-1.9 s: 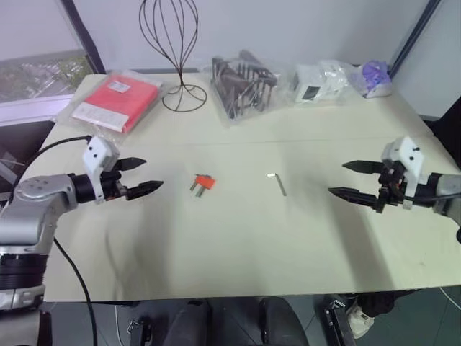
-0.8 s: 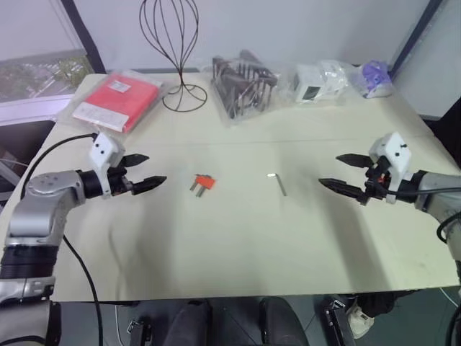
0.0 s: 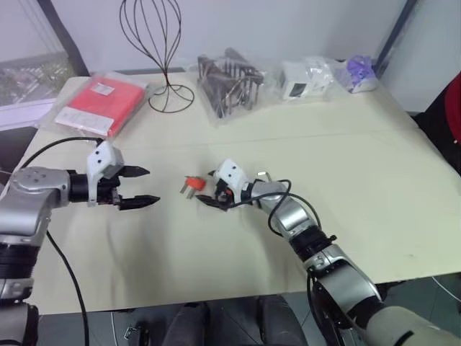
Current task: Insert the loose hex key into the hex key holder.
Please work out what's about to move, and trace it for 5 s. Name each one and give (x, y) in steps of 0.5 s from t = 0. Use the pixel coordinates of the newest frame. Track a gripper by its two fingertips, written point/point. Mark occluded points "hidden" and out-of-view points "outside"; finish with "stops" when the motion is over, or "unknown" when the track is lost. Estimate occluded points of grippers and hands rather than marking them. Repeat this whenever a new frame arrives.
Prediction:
orange hex key holder: (194, 185) (192, 185) (219, 161) (221, 133) (222, 121) (223, 119) (224, 122) (224, 123) (206, 149) (203, 174) (206, 170)
silver L-shaped hex key: (269, 181) (269, 181) (269, 181) (268, 180) (266, 180) (265, 180) (265, 180) (265, 180) (265, 180) (274, 182) (270, 171)
left gripper: (151, 172)/(161, 198) (149, 172)/(161, 198) (155, 156)/(170, 179) (196, 126)/(207, 145) (218, 115)/(229, 131) (225, 118)/(232, 127) (229, 120)/(235, 125) (230, 120)/(236, 124) (212, 146)/(216, 150) (209, 171)/(213, 176) (211, 167)/(216, 172)
right gripper: (207, 174)/(194, 196) (196, 180)/(191, 190) (224, 153)/(221, 161) (227, 124)/(229, 135) (229, 112)/(232, 126) (231, 109)/(233, 124) (232, 113)/(235, 127) (232, 110)/(234, 133) (276, 124)/(260, 153) (282, 168)/(267, 183) (269, 165)/(264, 170)

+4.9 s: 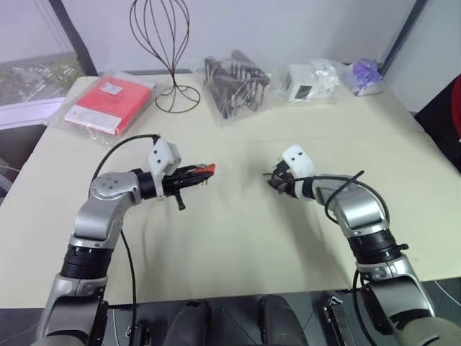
orange hex key holder: (204, 171) (213, 166) (225, 154) (230, 146) (229, 145) (228, 144) (226, 145) (222, 148) (222, 147) stops
silver L-shaped hex key: (274, 181) (253, 129) (237, 115) (233, 117) (235, 116) (236, 117) (237, 118) (236, 119) stops
left gripper: (210, 168)/(214, 173) (218, 163)/(223, 168) (231, 152)/(235, 156) (235, 144)/(240, 148) (234, 142)/(239, 147) (233, 142)/(238, 146) (231, 142)/(236, 146) (227, 145)/(233, 149) (228, 144)/(233, 149) (228, 143)/(233, 147) (231, 144)/(236, 148)
right gripper: (273, 177)/(268, 182) (252, 119)/(248, 122) (237, 102)/(233, 104) (234, 104)/(230, 106) (236, 103)/(232, 105) (239, 103)/(235, 106) (241, 106)/(237, 109) (241, 108)/(237, 110) (241, 108)/(236, 110) (241, 110)/(237, 112) (241, 112)/(236, 115)

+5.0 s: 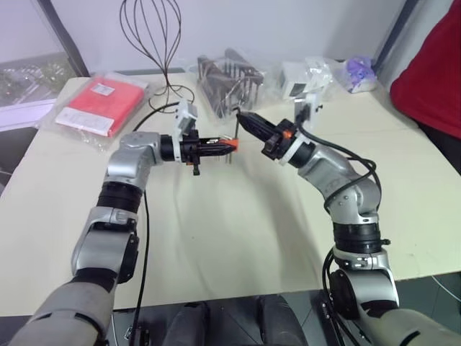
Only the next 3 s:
orange hex key holder: (225, 147) (225, 142) (225, 147) (225, 150) (226, 149) (220, 163) (210, 188)
silver L-shaped hex key: (237, 123) (237, 118) (235, 130) (235, 139) (234, 145) (228, 162) (217, 187)
left gripper: (231, 144)/(236, 148) (231, 139)/(236, 143) (231, 144)/(236, 149) (230, 147)/(236, 151) (231, 147)/(236, 151) (228, 159)/(233, 160) (223, 181)/(228, 177)
right gripper: (241, 112)/(236, 115) (249, 115)/(232, 121) (237, 117)/(229, 121) (235, 122)/(232, 125) (239, 125)/(230, 130) (247, 135)/(235, 148) (261, 153)/(247, 173)

